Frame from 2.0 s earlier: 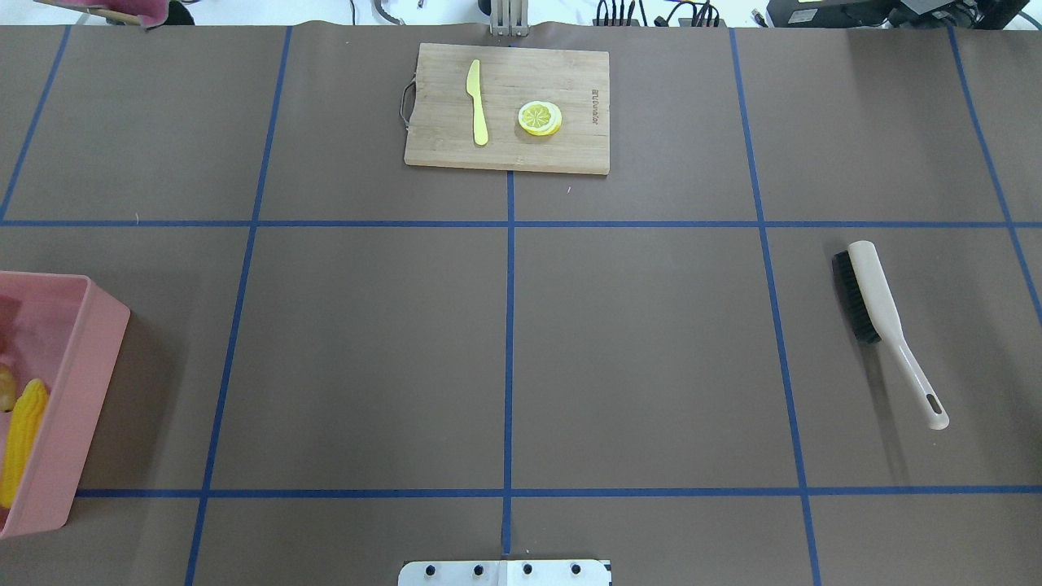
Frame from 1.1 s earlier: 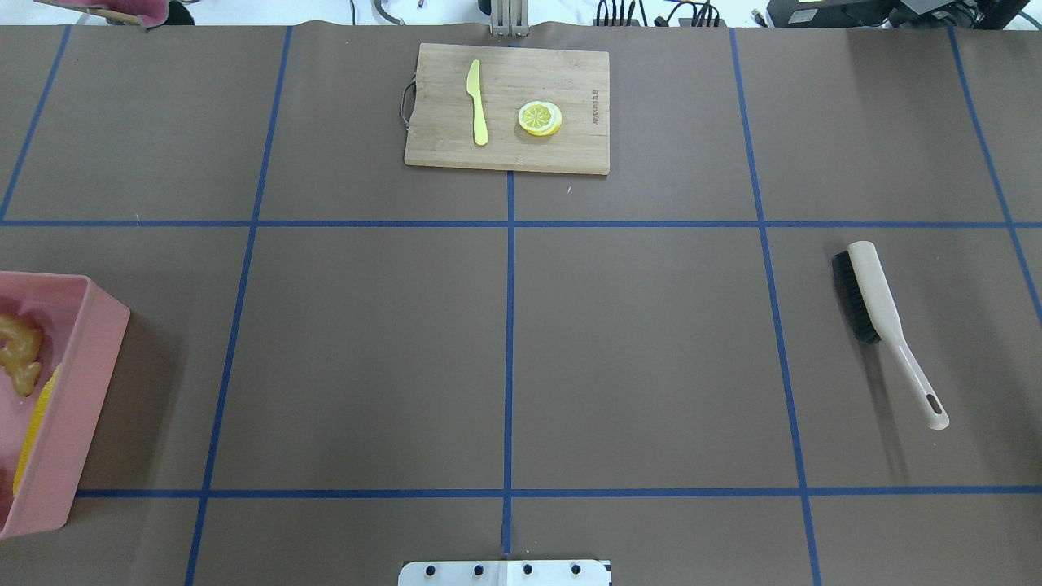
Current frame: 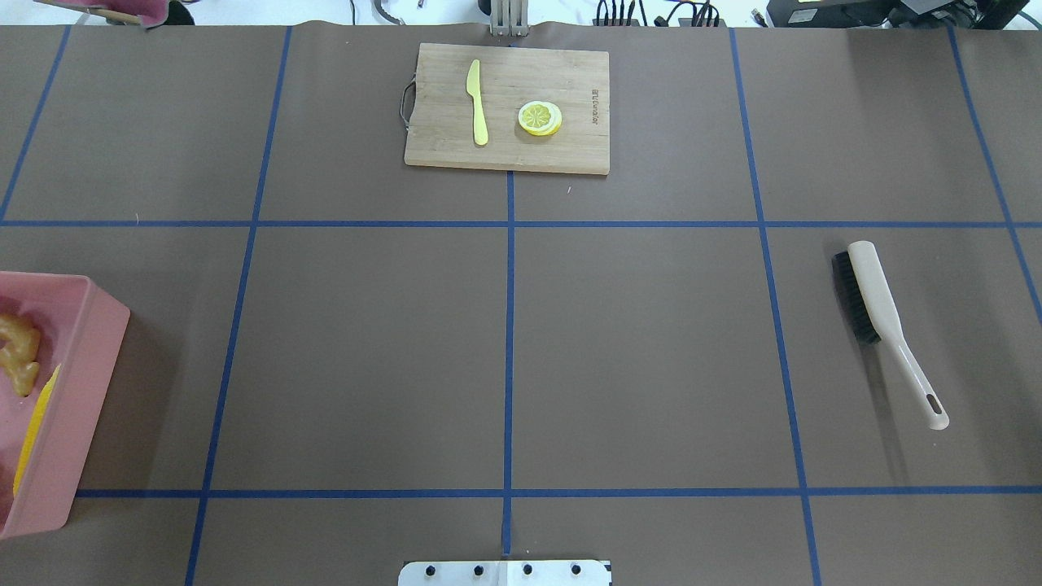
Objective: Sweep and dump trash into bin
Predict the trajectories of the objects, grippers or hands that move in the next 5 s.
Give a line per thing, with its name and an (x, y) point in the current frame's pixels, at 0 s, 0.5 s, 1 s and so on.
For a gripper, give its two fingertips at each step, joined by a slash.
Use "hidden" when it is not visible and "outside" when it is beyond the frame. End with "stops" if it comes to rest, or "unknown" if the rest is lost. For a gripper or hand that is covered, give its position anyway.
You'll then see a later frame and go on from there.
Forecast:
beige dustpan: hidden (10, 190) (53, 170) (178, 242) (303, 313) (298, 345) (282, 374) (271, 390) (266, 393) stops
robot's left gripper: outside outside outside (144, 272)/(144, 273) (201, 331)/(201, 332) (172, 373)/(172, 374) (162, 394)/(161, 395) (160, 398)/(160, 399) (150, 401)/(150, 402) (149, 403)/(148, 406) (159, 390)/(154, 413)

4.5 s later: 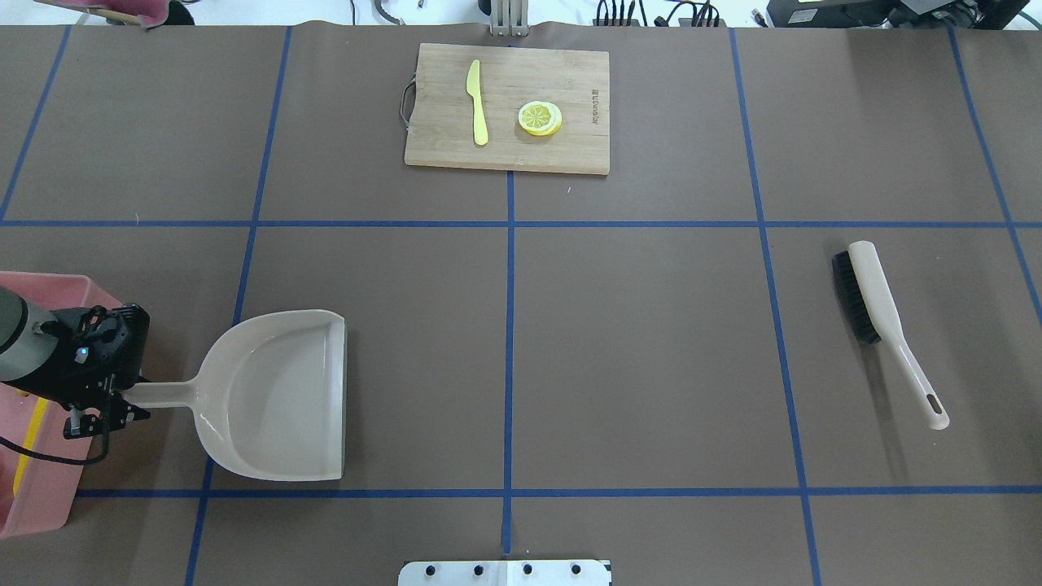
robot's left gripper: (149, 404)/(148, 406) (159, 390)/(154, 413) (160, 356)/(150, 419) (110, 311)/(125, 374) outside outside outside outside outside outside outside

